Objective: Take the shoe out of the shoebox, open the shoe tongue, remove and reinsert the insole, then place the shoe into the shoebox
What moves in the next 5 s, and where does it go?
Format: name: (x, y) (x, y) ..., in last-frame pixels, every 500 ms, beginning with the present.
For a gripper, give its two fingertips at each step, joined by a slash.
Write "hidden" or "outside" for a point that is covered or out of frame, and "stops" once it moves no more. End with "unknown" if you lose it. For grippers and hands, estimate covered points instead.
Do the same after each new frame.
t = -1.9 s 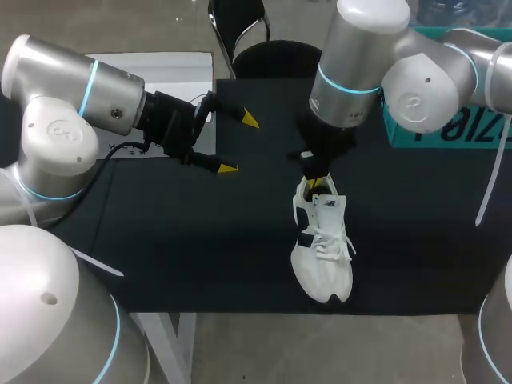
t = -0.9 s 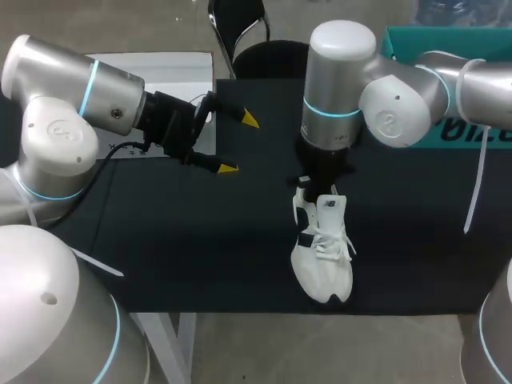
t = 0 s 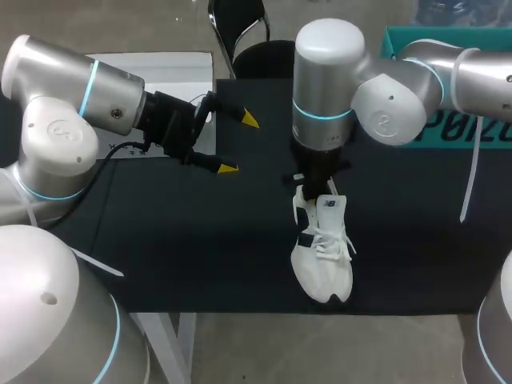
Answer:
robot's right gripper: (313, 205)/(313, 205) (317, 209)/(317, 209) (314, 215)/(314, 214) (314, 216)/(314, 216) (314, 216)/(314, 216) (320, 215)/(320, 215) (324, 206)/(325, 206) (326, 215)/(326, 215) (327, 220)/(327, 220) (322, 221)/(336, 220) (317, 221)/(338, 219)

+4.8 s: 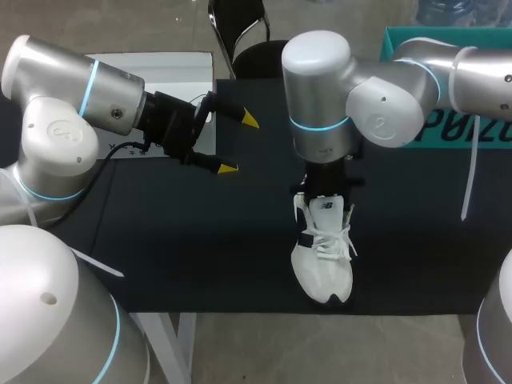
robot's right gripper: (320, 221)/(337, 219) (308, 222)/(345, 218) (305, 220)/(345, 215) (305, 208)/(345, 202) (318, 195)/(346, 192) (332, 216)/(332, 216) (331, 220)/(331, 220) (320, 205)/(320, 205) (325, 194)/(325, 193) (329, 189)/(343, 174) (314, 192)/(333, 162)

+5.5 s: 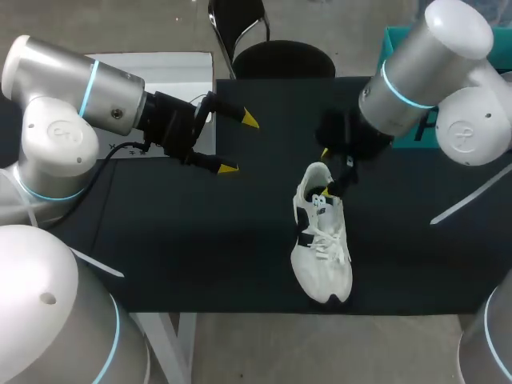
white sneaker: (322, 238) (322, 238) (322, 238) (322, 238) (322, 238) (323, 237) (327, 232) (341, 214) (383, 169) (404, 149) (417, 136)
robot's right gripper: (325, 195)/(326, 161) (329, 188)/(325, 155) (323, 184)/(319, 153) (319, 188)/(316, 158) (318, 191)/(314, 162) (318, 184)/(316, 166) (316, 174)/(316, 171) (343, 153)/(344, 150) (413, 104)/(415, 100) (464, 67)/(467, 63) (468, 71)/(471, 68)

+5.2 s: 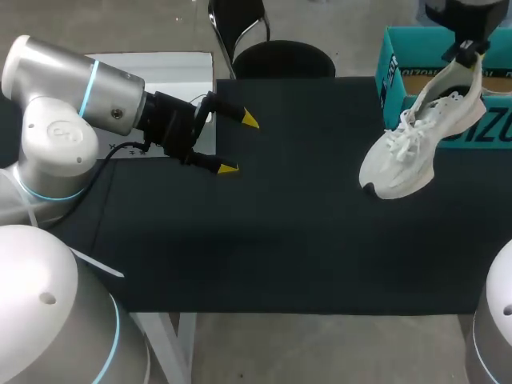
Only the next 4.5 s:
white sneaker: (422, 131) (437, 97) (452, 63) (465, 35) (472, 33) (478, 35) (478, 46) (476, 56) (475, 55) (474, 60)
robot's right gripper: (470, 69)/(473, 66) (499, 29)/(504, 27) outside outside outside outside outside outside outside outside

